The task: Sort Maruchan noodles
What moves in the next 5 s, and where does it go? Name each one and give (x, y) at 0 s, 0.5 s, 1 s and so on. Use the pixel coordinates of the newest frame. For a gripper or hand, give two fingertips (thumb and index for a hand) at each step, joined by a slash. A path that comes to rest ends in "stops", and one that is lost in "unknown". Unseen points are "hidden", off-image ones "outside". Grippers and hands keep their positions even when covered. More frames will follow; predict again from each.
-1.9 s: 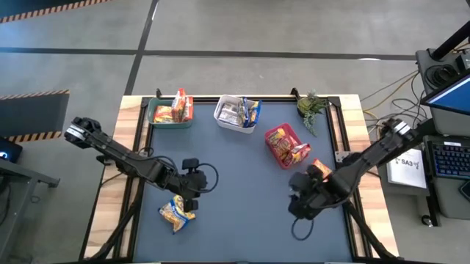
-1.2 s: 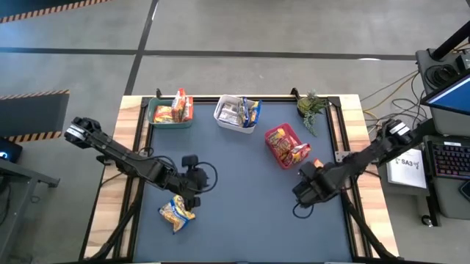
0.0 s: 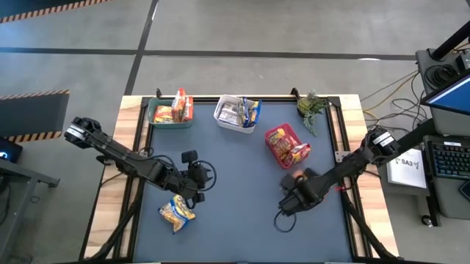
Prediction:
orange ramen noodle packet: (301, 185) (242, 188) (230, 171) (209, 144) (182, 118) (174, 107) (173, 107) (175, 117) (214, 124) (238, 133) (241, 141)
robot's left gripper: (211, 171)/(212, 176) (215, 172)/(216, 177) (206, 168)/(207, 173) (187, 136)/(189, 142) (171, 122)/(174, 127) (160, 112)/(163, 118) (158, 112)/(161, 117) (158, 111)/(161, 115) (174, 129)/(178, 137) (185, 135)/(192, 145) (196, 149)/(199, 160)
robot's right gripper: (296, 190)/(296, 189) (240, 192)/(241, 192) (230, 182)/(230, 182) (213, 148)/(213, 148) (184, 121)/(184, 121) (173, 105)/(173, 105) (170, 107)/(170, 107) (178, 126)/(178, 126) (213, 137)/(213, 137) (235, 144)/(235, 144) (243, 164)/(243, 164)

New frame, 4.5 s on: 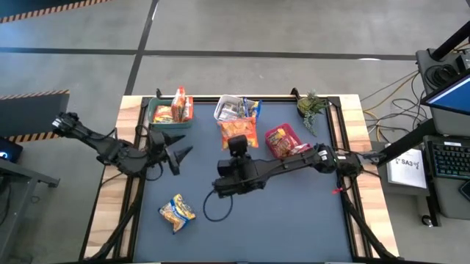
orange ramen noodle packet: (238, 133) (241, 141) (245, 148) (248, 155) (248, 155) (248, 156) (248, 156) (248, 157) (235, 146) (222, 136) (205, 124)
robot's left gripper: (185, 135)/(192, 145) (196, 149)/(199, 160) (207, 158)/(208, 171) (225, 154)/(227, 165) (239, 155)/(240, 166) (242, 154)/(242, 164) (242, 155)/(242, 161) (242, 156)/(242, 161) (238, 147)/(238, 152) (226, 137)/(227, 142) (203, 124)/(206, 128)
robot's right gripper: (235, 144)/(235, 144) (243, 164)/(243, 164) (247, 169)/(247, 169) (247, 166)/(247, 166) (247, 166)/(247, 166) (247, 167)/(247, 167) (247, 166)/(247, 166) (247, 168)/(246, 164) (248, 166)/(248, 160) (259, 151)/(264, 144) (239, 169)/(239, 162)

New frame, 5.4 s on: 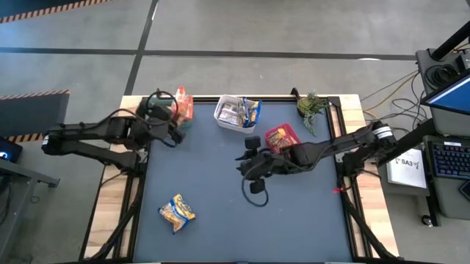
orange ramen noodle packet: (177, 111) (162, 98) (164, 100) (165, 103) (166, 106) (166, 108) stops
blue and yellow ramen noodle packet: (176, 213) (176, 213) (176, 213) (176, 213) (176, 213) (176, 213) (176, 213) (176, 213) (176, 213) (184, 201) (196, 180)
robot's left gripper: (176, 110)/(181, 114) (158, 97)/(161, 98) (157, 97)/(161, 98) (165, 105)/(168, 107) (162, 103)/(168, 106) (164, 101)/(171, 105) (184, 128)/(190, 134) (184, 190)/(183, 198) (176, 212)/(176, 212) (180, 215)/(180, 215) (203, 176)/(203, 176)
robot's right gripper: (237, 167)/(236, 160) (247, 164)/(247, 157) (254, 161)/(254, 154) stops

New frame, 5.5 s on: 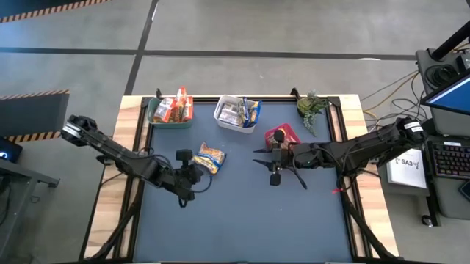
blue and yellow ramen noodle packet: (209, 158) (209, 158) (209, 158) (209, 158) (211, 158) (214, 164) (213, 164) (215, 164) (240, 175) stops
human hand: outside (35, 213)/(41, 219) (71, 162)/(76, 170) (80, 76)/(83, 85) (72, 27)/(80, 38) outside outside outside outside outside outside
robot's left gripper: (203, 173)/(203, 173) (199, 152)/(202, 158) (198, 145)/(203, 151) (198, 147)/(202, 152) (203, 151)/(204, 152) (210, 155)/(210, 155) (206, 158)/(206, 158) (201, 153)/(201, 153) (219, 166)/(219, 166) (227, 175)/(227, 175) (227, 179)/(227, 179)
robot's right gripper: (253, 159)/(253, 153) (253, 159)/(253, 153) (253, 159)/(253, 153) (253, 159)/(253, 153) (253, 159)/(253, 153) (253, 159)/(253, 153) (253, 159)/(253, 153) (253, 159)/(253, 153) (253, 160)/(254, 154) (255, 174)/(256, 170) (247, 183)/(250, 180)

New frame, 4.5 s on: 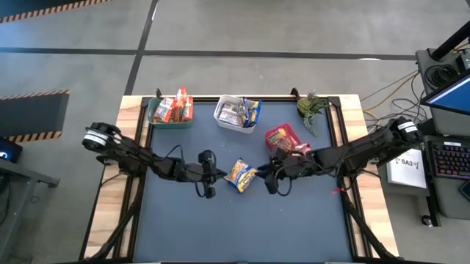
robot's left gripper: (227, 174)/(227, 174) (228, 179)/(228, 179) (223, 179)/(223, 179) (222, 180)/(222, 180) (222, 180)/(222, 180) (222, 180)/(222, 180) (223, 180)/(223, 180) (219, 177)/(219, 177) (217, 169)/(218, 177) (224, 169)/(225, 183) (226, 174)/(227, 181)
robot's right gripper: (255, 173)/(257, 169) (249, 183)/(252, 180) (248, 180)/(254, 175) (247, 178)/(258, 169) (242, 176)/(252, 171) (234, 177)/(242, 173) (236, 175)/(240, 173) (235, 176)/(238, 172) (233, 180)/(235, 175) stops

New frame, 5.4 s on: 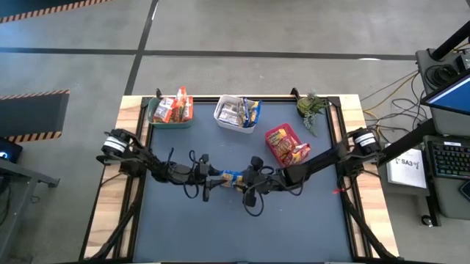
blue and yellow ramen noodle packet: (235, 180) (221, 142) (214, 109) (226, 104) (229, 106) (231, 108) (239, 110) (239, 111) (241, 111) stops
robot's left gripper: (227, 175)/(227, 180) (219, 153)/(221, 158) (208, 112)/(212, 115) (218, 105)/(223, 107) (222, 105)/(227, 106) (223, 106)/(229, 108) (236, 110)/(244, 115) (232, 115)/(238, 121) (228, 115)/(235, 121) (227, 125)/(229, 130) (231, 126)/(231, 127)
robot's right gripper: (234, 185)/(236, 175) (244, 172)/(248, 159) (253, 160)/(257, 147) (260, 159)/(264, 147) stops

